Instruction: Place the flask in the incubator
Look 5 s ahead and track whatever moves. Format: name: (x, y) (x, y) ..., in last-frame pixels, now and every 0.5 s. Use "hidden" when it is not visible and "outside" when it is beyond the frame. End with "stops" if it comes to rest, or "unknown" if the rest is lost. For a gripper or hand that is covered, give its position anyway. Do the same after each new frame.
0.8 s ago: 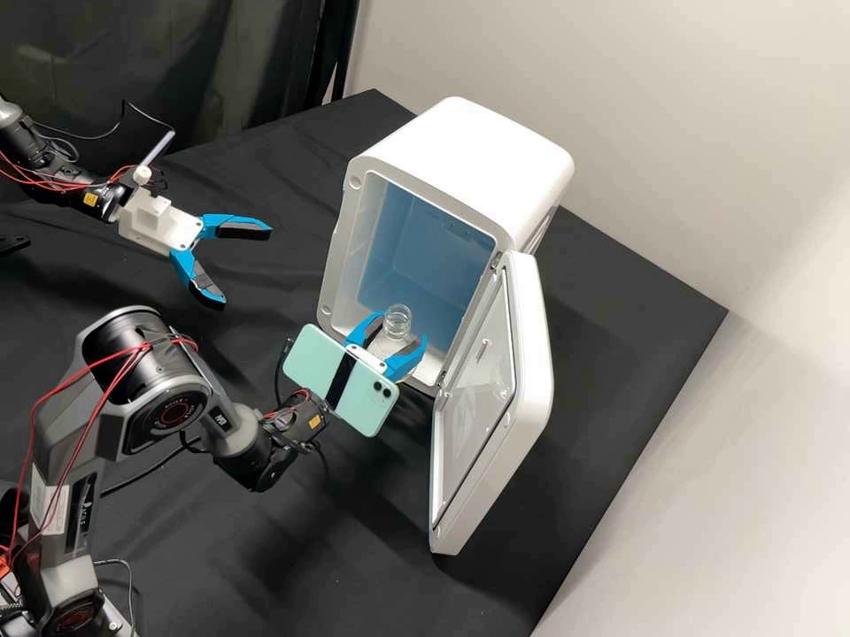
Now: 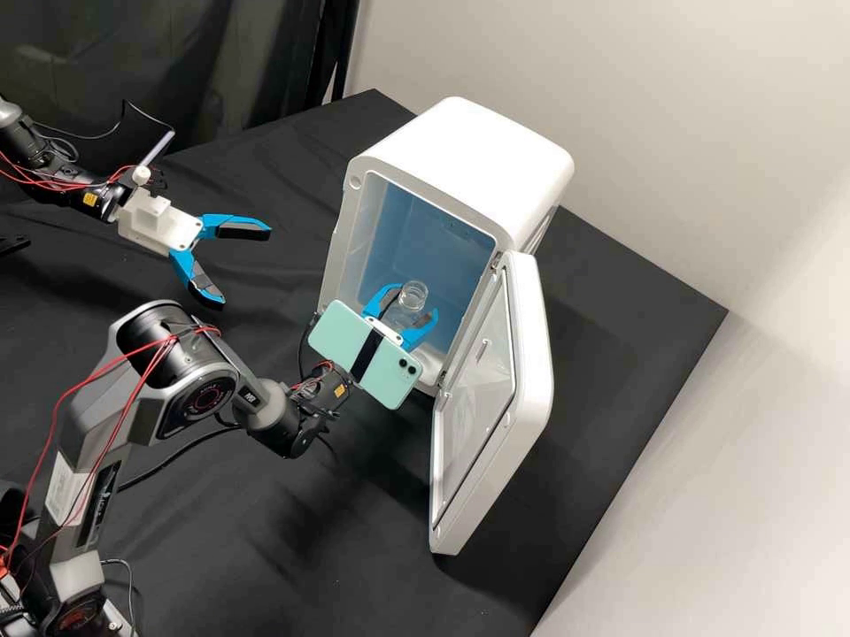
clear glass flask: (405, 316) (408, 307) (411, 299) (414, 294) (420, 302) (424, 308) (412, 298) (411, 284) stops
robot's right gripper: (419, 332) (426, 329) (426, 308) (429, 310) (440, 321) (438, 326) (418, 309) (424, 301) (426, 299) (423, 301) (418, 311)

